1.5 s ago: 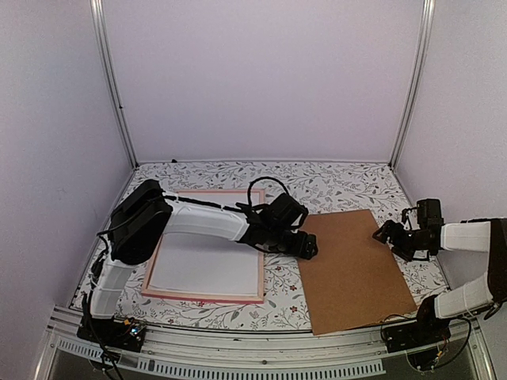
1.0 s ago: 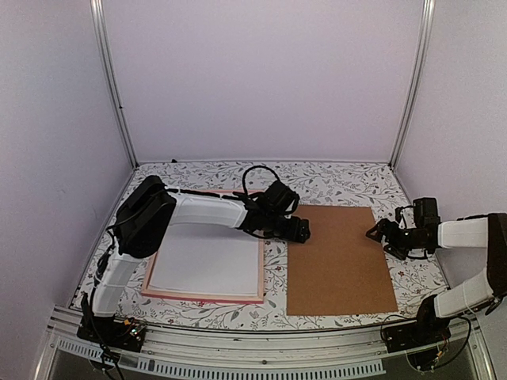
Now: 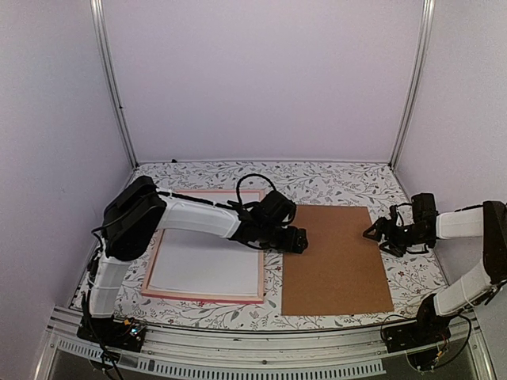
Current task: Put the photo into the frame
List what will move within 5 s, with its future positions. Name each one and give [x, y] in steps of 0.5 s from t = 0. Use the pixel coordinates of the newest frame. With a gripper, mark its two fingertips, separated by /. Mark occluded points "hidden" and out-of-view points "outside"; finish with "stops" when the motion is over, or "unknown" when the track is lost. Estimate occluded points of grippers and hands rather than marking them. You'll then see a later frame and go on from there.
brown backing board: [331, 257] [329, 248] [327, 239] [318, 234] [308, 229] [299, 224] [295, 223] [292, 222] [288, 222] [276, 223] [266, 225]
robot's left gripper: [283, 244]/[307, 247] [276, 243]/[301, 245] [281, 239]/[306, 240] [280, 231]/[305, 231] [273, 229]/[299, 229] [263, 208]/[289, 205] [260, 184]/[286, 179] [267, 180]/[293, 173] [270, 178]/[294, 171] [269, 178]/[294, 171] [249, 173]/[272, 169]
robot's right gripper: [363, 234]/[379, 246] [365, 214]/[374, 226] [362, 193]/[367, 203] [347, 176]/[350, 184] [324, 164]/[324, 172] [308, 170]/[309, 180] [302, 164]/[303, 175] [296, 166]/[297, 177] [292, 164]/[293, 177] [292, 160]/[292, 173] [296, 159]/[297, 173]

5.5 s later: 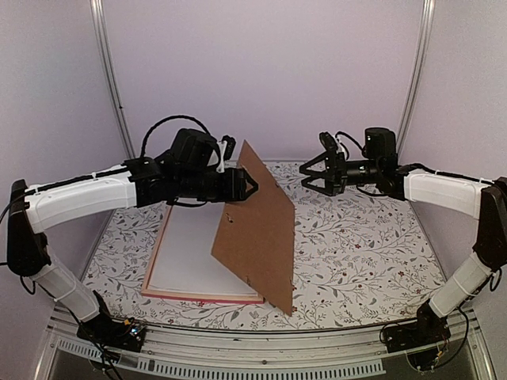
brown backing board: [260, 228] [259, 231] [260, 233] [257, 231] [243, 226] [213, 211] [201, 220] [202, 227] [204, 225] stops
robot's left gripper: [239, 189]/[257, 187] [228, 194]/[241, 192] [230, 197]/[238, 195] [237, 197]/[238, 197] [215, 192]/[216, 191] [173, 175]/[173, 174] [159, 192]/[159, 191] [162, 199]/[162, 199] [164, 197]/[164, 196] stops
robot's right gripper: [301, 170]/[303, 184] [300, 175]/[303, 188] [300, 180]/[303, 194] [303, 183]/[307, 197] [312, 176]/[314, 189] [311, 179]/[314, 192] [308, 184]/[312, 198] [308, 186]/[312, 200] [308, 189]/[312, 202] [300, 193]/[309, 204] [262, 201]/[276, 206]

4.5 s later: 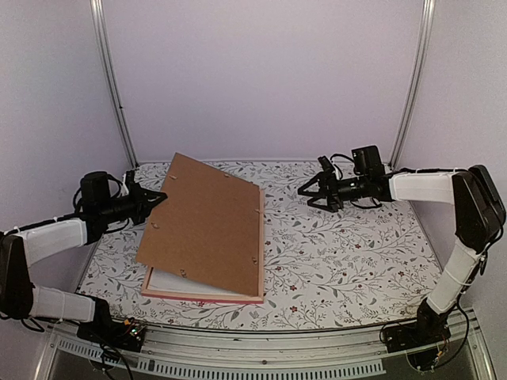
robot's right gripper: [298, 193]/[308, 204] [260, 202]/[275, 207] [249, 209]/[266, 210] [246, 219]/[265, 218] [245, 224]/[266, 220] [245, 220]/[267, 216] [243, 220]/[263, 218] [243, 222]/[263, 220] [242, 220]/[261, 219] [242, 216]/[262, 215] [241, 210]/[260, 209]

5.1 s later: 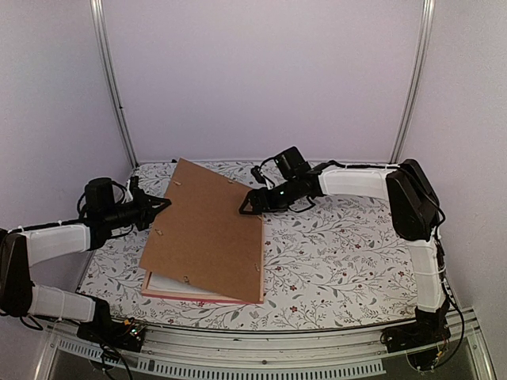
robot's right gripper: [241, 212]/[261, 211] [242, 216]/[261, 216] [243, 221]/[261, 221] [242, 222]/[260, 222] [241, 221]/[259, 222] [243, 220]/[261, 221] [245, 216]/[263, 217] [247, 220]/[266, 221] [249, 221]/[267, 222] stops

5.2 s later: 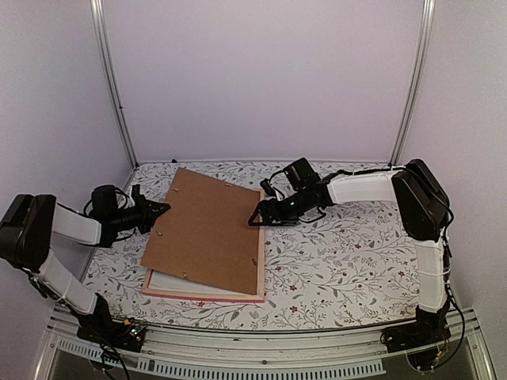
brown backing board: [209, 229] [213, 230] [214, 233] [215, 236] [219, 237] [220, 238] [220, 240] [221, 241] [221, 241] [228, 242] [249, 246]
pink wooden picture frame: [212, 242] [215, 241] [216, 242] [218, 243] [220, 243] [221, 243] [221, 242] [221, 242] [221, 242] [228, 244] [249, 247]
robot's left gripper: [169, 207]/[169, 207] [173, 212]/[173, 211] [173, 218]/[174, 214] [175, 226]/[179, 216] [180, 228]/[189, 216] [177, 230]/[193, 220] [170, 230]/[188, 223] [164, 223]/[183, 217] [165, 230]/[185, 224] [173, 233]/[192, 227] [196, 239]/[214, 234]
robot's right gripper: [250, 224]/[269, 224] [253, 221]/[272, 222] [257, 214]/[277, 215] [258, 212]/[278, 213] [259, 214]/[279, 215] [260, 216]/[280, 217] [261, 217]/[281, 218] [262, 219]/[283, 220] [263, 220]/[284, 223] [264, 225]/[285, 228] [278, 229]/[301, 232]

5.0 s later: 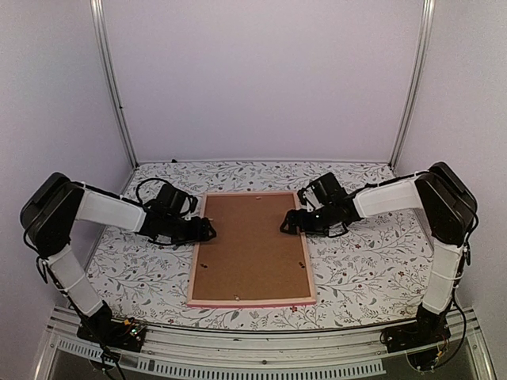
brown backing board: [251, 246] [264, 248] [277, 250] stops
pink wooden picture frame: [251, 248] [264, 250] [277, 252] stops
robot's left gripper: [198, 239]/[216, 235] [223, 241]/[244, 238] [208, 231]/[233, 229] [203, 201]/[233, 206] [209, 208]/[236, 216] [210, 210]/[236, 216] [211, 206]/[236, 213] [210, 205]/[235, 212] [209, 206]/[234, 213] [207, 210]/[232, 217] [205, 210]/[230, 216]
robot's right gripper: [280, 230]/[304, 233] [306, 236]/[331, 238] [309, 223]/[335, 222] [315, 205]/[341, 201] [314, 207]/[339, 202] [315, 220]/[336, 219] [315, 221]/[330, 221] [319, 224]/[331, 223] [322, 225]/[331, 224] stops

